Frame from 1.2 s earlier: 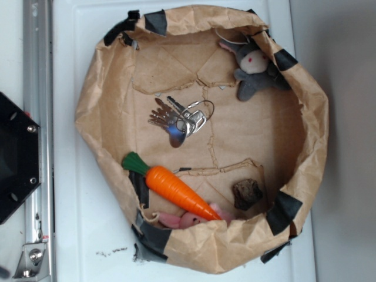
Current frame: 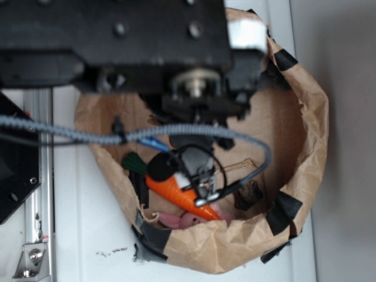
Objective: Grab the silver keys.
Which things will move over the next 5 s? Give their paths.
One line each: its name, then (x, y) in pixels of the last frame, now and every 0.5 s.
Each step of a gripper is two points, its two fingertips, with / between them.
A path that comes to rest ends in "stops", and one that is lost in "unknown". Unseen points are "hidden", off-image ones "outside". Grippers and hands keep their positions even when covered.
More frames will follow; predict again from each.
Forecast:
robot's right gripper: (158, 100)/(185, 161) (182, 91)/(203, 149) (181, 91)/(202, 147) (181, 92)/(202, 147) (193, 85)/(217, 132) (192, 66)/(215, 111) (187, 60)/(211, 104) (183, 82)/(201, 128) (177, 88)/(194, 134) (179, 88)/(196, 134) (183, 90)/(199, 127)

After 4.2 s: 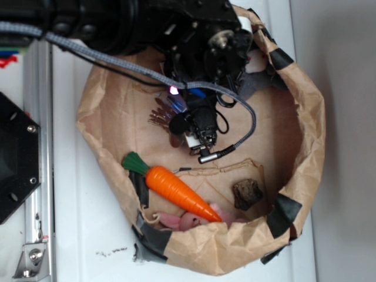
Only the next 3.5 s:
silver keys: (179, 120) (179, 120) (179, 120) (178, 121) (187, 120) (197, 119) hidden hidden
robot's right gripper: (178, 87)/(195, 134) (180, 88)/(199, 133) (187, 93)/(198, 120) (191, 102)/(197, 116) (191, 102)/(197, 116) (219, 113)/(227, 128) (220, 136)/(225, 155) (213, 137)/(219, 155)

